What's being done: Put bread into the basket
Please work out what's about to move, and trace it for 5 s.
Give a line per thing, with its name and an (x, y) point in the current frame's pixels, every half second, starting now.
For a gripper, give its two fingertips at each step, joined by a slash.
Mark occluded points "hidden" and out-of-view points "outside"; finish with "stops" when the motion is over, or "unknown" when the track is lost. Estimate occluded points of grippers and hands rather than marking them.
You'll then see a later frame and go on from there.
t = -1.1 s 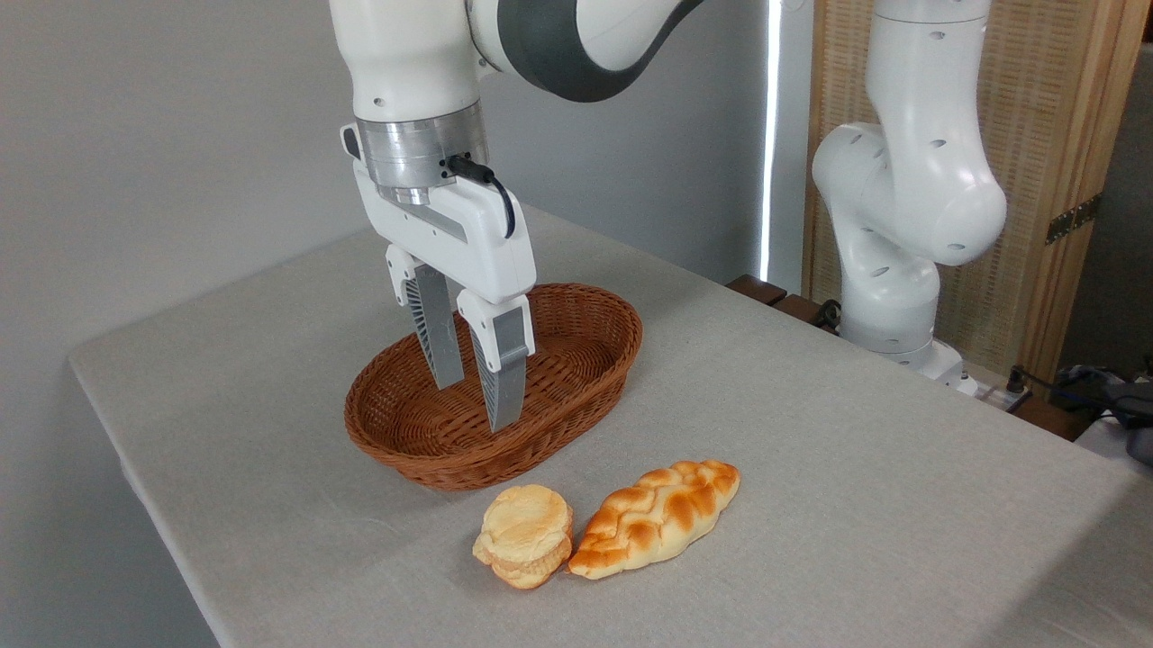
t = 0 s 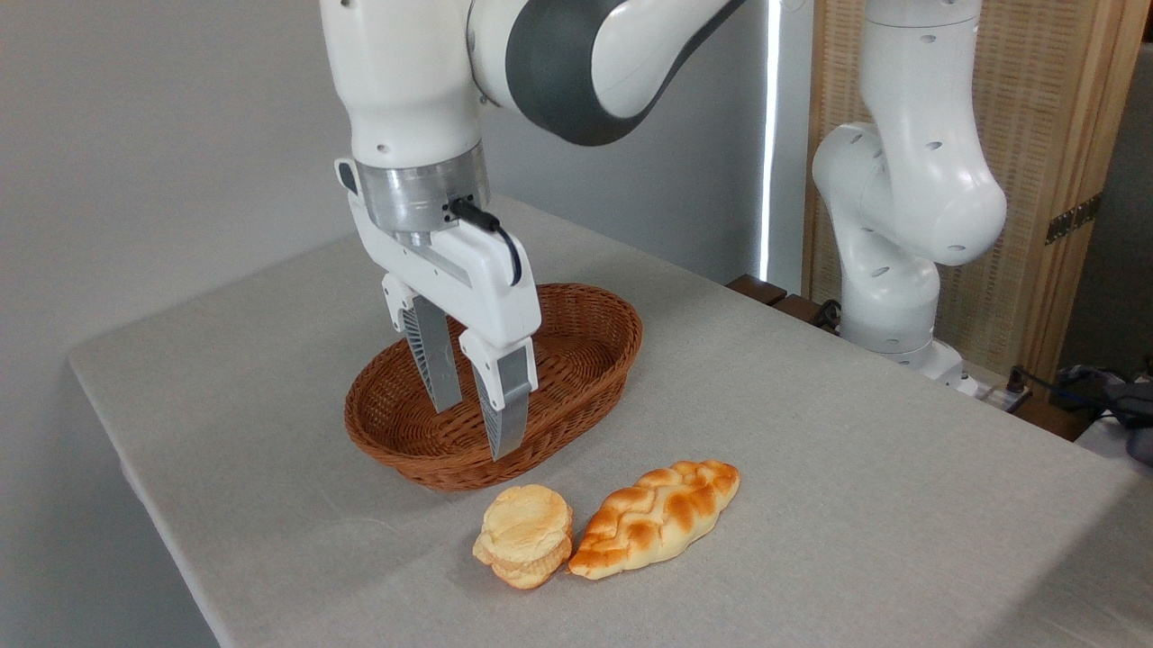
white robot gripper with gray fingers: (445, 409)/(504, 455) (432, 400)/(490, 446) (420, 391)/(476, 436) (407, 382)/(461, 427) (407, 382)/(461, 427) (409, 385)/(463, 430) (413, 394)/(468, 439) (416, 405)/(470, 452) (420, 412)/(472, 459) (425, 417)/(479, 465) (440, 430)/(493, 480)

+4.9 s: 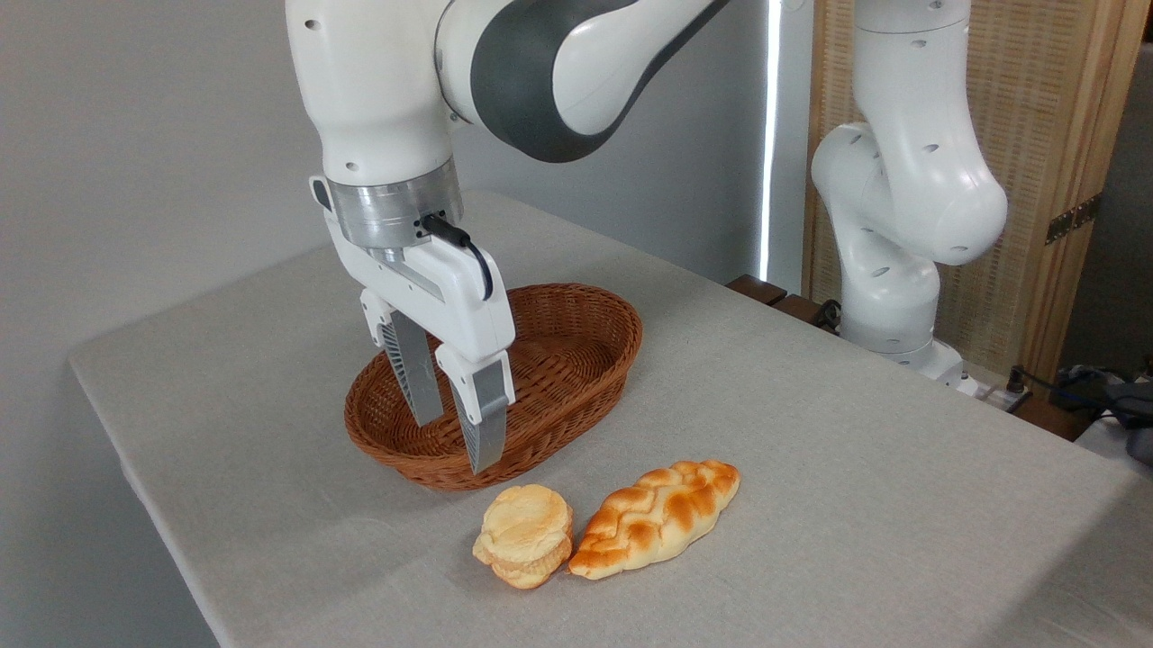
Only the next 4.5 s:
round golden bread bun: (524, 536) (524, 536) (523, 539) (522, 543) (526, 545) (530, 547) (506, 535) (441, 401) stops
white robot gripper with gray fingers: (429, 421)/(485, 470) (481, 461)/(521, 515) (512, 495)/(535, 549) (516, 519)/(535, 570) (523, 533)/(541, 576) (530, 547)/(546, 583) (506, 522)/(521, 554) (443, 391)/(459, 419) (428, 367)/(452, 399) (412, 343)/(445, 379)

